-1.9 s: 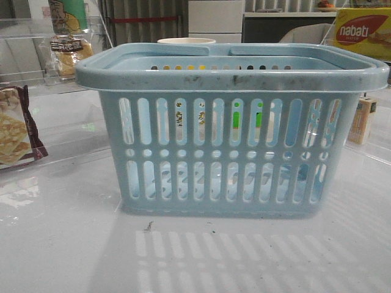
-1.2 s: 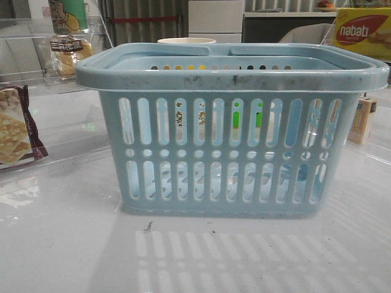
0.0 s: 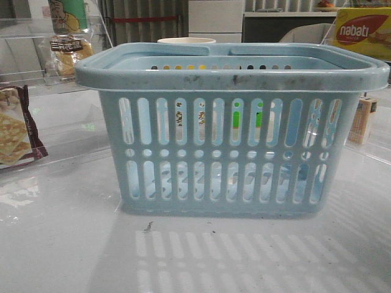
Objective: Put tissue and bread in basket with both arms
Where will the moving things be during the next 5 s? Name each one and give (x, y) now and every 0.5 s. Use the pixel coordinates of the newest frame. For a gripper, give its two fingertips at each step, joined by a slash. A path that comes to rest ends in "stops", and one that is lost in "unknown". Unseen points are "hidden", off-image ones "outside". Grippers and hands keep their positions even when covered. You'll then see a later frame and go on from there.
black tissue pack: hidden hidden hidden hidden hidden hidden (325, 2) (263, 46) (261, 129) (259, 182) (258, 183)

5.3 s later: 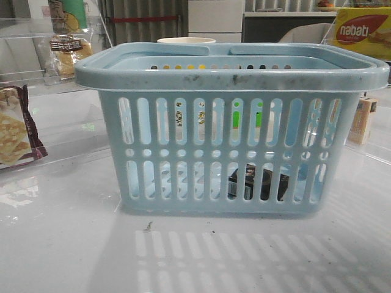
bread in clear wrapper: (69, 57) (69, 57) (69, 57) (73, 56) (78, 36) (100, 10) (171, 45) (195, 112) (181, 144) stops
left gripper: outside (0, 20)/(25, 24) (19, 34)/(66, 39) (40, 51)/(76, 54) outside outside outside (178, 51)/(201, 57) (167, 25)/(203, 34) outside outside

